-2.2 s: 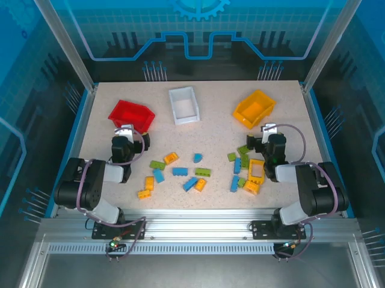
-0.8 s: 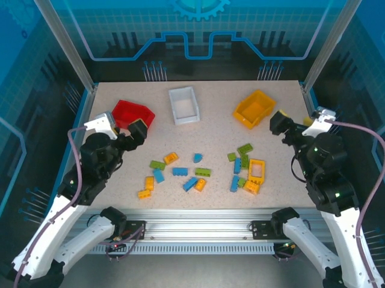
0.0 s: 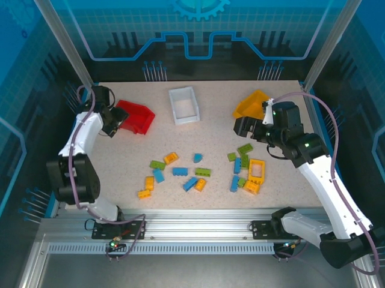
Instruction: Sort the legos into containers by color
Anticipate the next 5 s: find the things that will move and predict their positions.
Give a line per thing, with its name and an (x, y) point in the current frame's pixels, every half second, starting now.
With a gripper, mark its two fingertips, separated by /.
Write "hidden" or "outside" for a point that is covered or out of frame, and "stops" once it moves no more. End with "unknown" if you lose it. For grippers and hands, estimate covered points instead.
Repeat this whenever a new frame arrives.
red plastic bin: (132, 116) (132, 116) (144, 117) (159, 112) (166, 110) (168, 110) stops
white plastic bin: (184, 106) (184, 106) (184, 106) (187, 105) (192, 104) (193, 104) stops
yellow plastic bin: (254, 109) (254, 109) (254, 109) (254, 109) (252, 109) (241, 110) (230, 111) (222, 112) stops
robot's left gripper: (116, 130)/(125, 119) (122, 128)/(128, 121) (129, 121)/(130, 120) (146, 110)/(147, 109) (156, 109)/(157, 108) (152, 112)/(159, 110) (146, 111)/(153, 108) (154, 124)/(162, 120) (169, 133)/(178, 131) (189, 145)/(201, 148) (195, 149)/(208, 152)
robot's right gripper: (237, 124)/(257, 129) (226, 122)/(242, 124) (235, 121)/(253, 126) (262, 108)/(279, 117) (261, 109)/(272, 115) (258, 111)/(262, 112) (241, 110)/(244, 110) (229, 112)/(237, 111) (240, 110)/(255, 111) (242, 141)/(254, 148) (243, 145)/(250, 151)

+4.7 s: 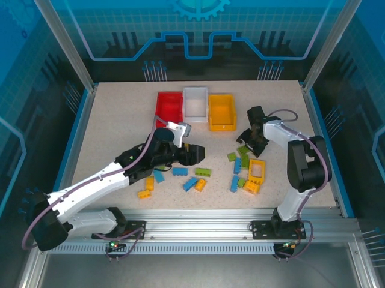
long green lego brick: (245, 149) (245, 148) (235, 133) (220, 114) (220, 115) stops
yellow lego window frame: (256, 171) (256, 171) (256, 171) (256, 171) (256, 171) (256, 171) (256, 171) (257, 171) (253, 152) (213, 110) (199, 102)
robot's left gripper: (192, 147)/(205, 150) (196, 149)/(208, 153) (191, 132)/(205, 133) (186, 125)/(200, 123) (186, 127)/(199, 126) (191, 139)/(204, 139) (214, 162)/(225, 164) (216, 162)/(227, 163) (214, 158)/(225, 159) (175, 115)/(186, 110) (169, 107)/(179, 101)
robot's right gripper: (241, 144)/(252, 153) (244, 146)/(248, 150) (228, 122)/(234, 124) (218, 110)/(224, 111) (216, 111)/(226, 112) (238, 118)/(250, 121) (263, 166)/(274, 172) (262, 171)/(267, 174) (264, 158)/(266, 159) (216, 104)/(218, 104) (199, 102)/(201, 102)

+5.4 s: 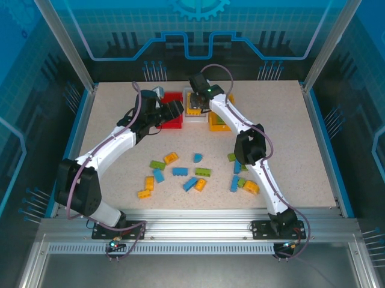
white plastic bin: (196, 104) (198, 108) (200, 111) stops
yellow lego window frame: (194, 104) (196, 110) (197, 115) stops
light blue sloped lego brick: (158, 175) (158, 175) (158, 175) (158, 175) (158, 175) (158, 175) (158, 175) (158, 175) (158, 175) (159, 175) (163, 153)
robot's left gripper: (171, 111)/(181, 107) (171, 111)/(181, 106) (171, 112)/(181, 107) (170, 114)/(180, 109) (157, 142)/(168, 137) (147, 164)/(158, 156) (147, 166)/(154, 155) (152, 166)/(161, 156) (149, 176)/(160, 169) (154, 175)/(162, 170) (155, 165)/(161, 162)
robot's right gripper: (198, 103)/(200, 103) (198, 107)/(201, 107) (197, 117)/(204, 117) (194, 105)/(203, 106) (193, 118)/(204, 116) (186, 166)/(196, 159) (176, 166)/(186, 157) (180, 161)/(191, 153) (180, 162)/(191, 155) (181, 166)/(193, 158) (186, 157)/(198, 151)

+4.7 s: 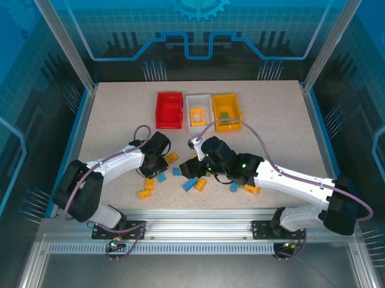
light blue sloped lego brick: (160, 175) (165, 137) (167, 119) (170, 112) hidden (171, 111) (171, 111) (171, 111) hidden hidden hidden
small green lego brick: hidden (232, 157) (232, 157) (232, 157) (232, 157) (232, 157) (232, 157) (232, 157) (230, 120) (230, 115) (231, 118)
robot's left gripper: (155, 174)/(161, 171) (160, 136)/(166, 133) (164, 107)/(170, 106) (163, 109)/(172, 107) (166, 105)/(177, 103) (190, 156)/(201, 155) (184, 161)/(195, 159) (183, 165)/(194, 163) (188, 134)/(200, 131) (193, 125)/(205, 122) (193, 126)/(205, 123)
robot's right gripper: (181, 166)/(193, 158) (193, 137)/(205, 134) (184, 116)/(196, 116) (185, 119)/(197, 119) (224, 129)/(237, 133) (234, 152)/(248, 153) (225, 155)/(237, 152) (229, 157)/(235, 155) (228, 115)/(234, 115) (228, 109)/(233, 109) (226, 114)/(236, 112)

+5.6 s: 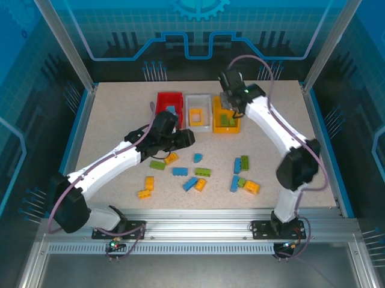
long blue lego brick: (180, 172) (180, 172) (180, 172) (181, 171) (182, 171) (183, 171) (172, 136) hidden (170, 112) (171, 117) hidden
robot's left gripper: (179, 142)/(191, 138) (155, 162)/(166, 157) (171, 178)/(178, 166) (180, 172)/(182, 167) (180, 173)/(183, 165) (180, 174)/(182, 169) (167, 128)/(170, 124) (164, 102)/(168, 100) (162, 108)/(168, 106) (162, 107)/(171, 105) (191, 129)/(201, 128)
robot's right gripper: (227, 101)/(238, 101) (204, 156)/(214, 150) (195, 165)/(205, 159) (195, 165)/(205, 159) (196, 165)/(206, 159) (197, 165)/(206, 158) (201, 141)/(211, 138) (186, 115)/(197, 113) (188, 118)/(199, 117) (211, 128)/(223, 129) (241, 151)/(256, 155)

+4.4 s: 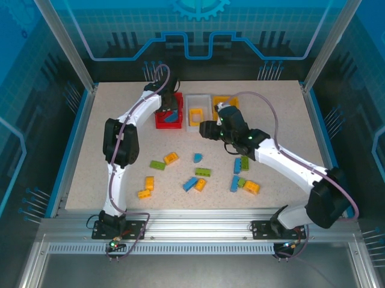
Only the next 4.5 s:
long green lego brick: (245, 163) (245, 163) (245, 163) (245, 163) (248, 159) (229, 118) (226, 119) stops
robot's left gripper: (162, 108)/(171, 107) (183, 117)/(194, 115) (201, 151)/(211, 150) (202, 150)/(212, 150) (205, 147)/(215, 147) (210, 119)/(221, 118) (210, 120)/(220, 119) (206, 126)/(216, 125) (177, 143)/(189, 140) (166, 153)/(179, 158)
robot's right gripper: (203, 126)/(215, 125) (242, 147)/(257, 151) (240, 155)/(251, 158) (241, 157)/(250, 159) (247, 152)/(253, 154) (229, 110)/(235, 111) (219, 109)/(224, 111) (217, 107)/(226, 110) (210, 119)/(222, 117) (200, 171)/(214, 163)

